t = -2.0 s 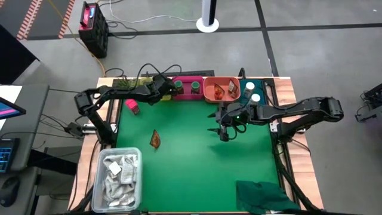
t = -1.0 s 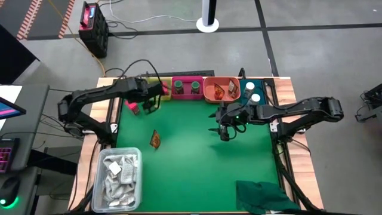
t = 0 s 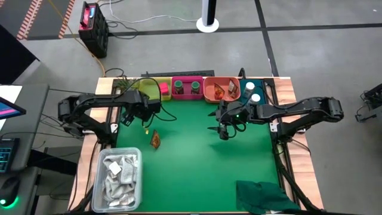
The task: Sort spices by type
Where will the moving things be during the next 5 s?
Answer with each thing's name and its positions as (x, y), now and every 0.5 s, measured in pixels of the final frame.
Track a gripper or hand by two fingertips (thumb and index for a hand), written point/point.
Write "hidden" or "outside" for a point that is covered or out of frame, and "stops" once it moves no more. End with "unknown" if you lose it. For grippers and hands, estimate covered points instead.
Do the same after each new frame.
spice bottle with pink cap: hidden hidden hidden hidden hidden hidden hidden (139, 94) (145, 88) stops
robot's left gripper: (136, 105)/(129, 114) (135, 105)/(128, 113) (136, 102)/(130, 111) (137, 104)/(130, 112) (133, 105)/(126, 112) (131, 102)/(127, 108) (137, 95)/(138, 104) (140, 87)/(145, 93) (143, 82)/(149, 86) (143, 86)/(151, 88) (146, 87)/(154, 89)

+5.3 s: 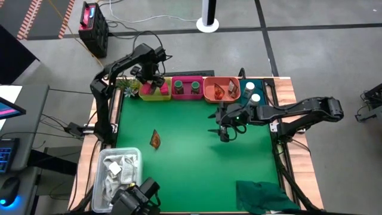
orange-brown spice packet: (155, 140) (155, 140) (155, 140) (155, 140) hidden (163, 139) (169, 134) (180, 125) (189, 122) (192, 122) (200, 111)
robot's left gripper: (144, 86)/(152, 90) (144, 84)/(152, 89) (153, 92)/(159, 99) (149, 123)/(157, 131) (147, 131)/(156, 138) (152, 139)/(153, 140) (170, 129)/(170, 129) (177, 123)/(177, 123) (185, 121)/(185, 121) (188, 120)/(188, 120) (186, 112)/(186, 117)
robot's right gripper: (208, 130)/(208, 117) (208, 130)/(208, 118) (211, 130)/(211, 118) (210, 127)/(211, 115) (210, 128)/(210, 116) (210, 130)/(210, 118) (210, 130)/(210, 118) (194, 127)/(195, 115) (189, 125)/(190, 116) (190, 121)/(190, 118) (194, 114)/(194, 114)

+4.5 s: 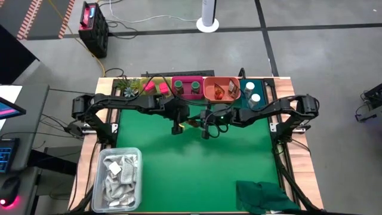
orange-brown spice packet: (192, 122) (200, 111) (207, 100) (209, 91) stops
robot's left gripper: (188, 120)/(188, 120) (186, 112)/(186, 117) (185, 96)/(187, 103) (184, 95)/(187, 101) (182, 97)/(185, 103) (182, 97)/(185, 103) (182, 97)/(185, 103) (181, 97)/(184, 103) (175, 98)/(178, 105) (154, 93)/(156, 99) (149, 99)/(152, 103)
robot's right gripper: (190, 121)/(190, 118) (194, 114)/(194, 114) (211, 93)/(211, 93) (212, 84)/(212, 84) (212, 81)/(212, 81) (211, 86)/(211, 86) (211, 88)/(211, 88) (210, 92)/(213, 90) (214, 89)/(221, 85) (229, 99)/(234, 94) (240, 104)/(244, 100)

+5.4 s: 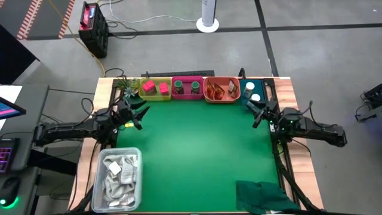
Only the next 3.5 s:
human hand: outside outside outside outside outside (1, 205)/(7, 198) (1, 196)/(7, 189) (1, 186)/(7, 180)
robot's left gripper: (147, 101)/(150, 106) (145, 111)/(147, 116) (148, 118)/(149, 124) stops
robot's right gripper: (246, 104)/(250, 100) (244, 111)/(246, 107) (244, 115)/(245, 112) stops

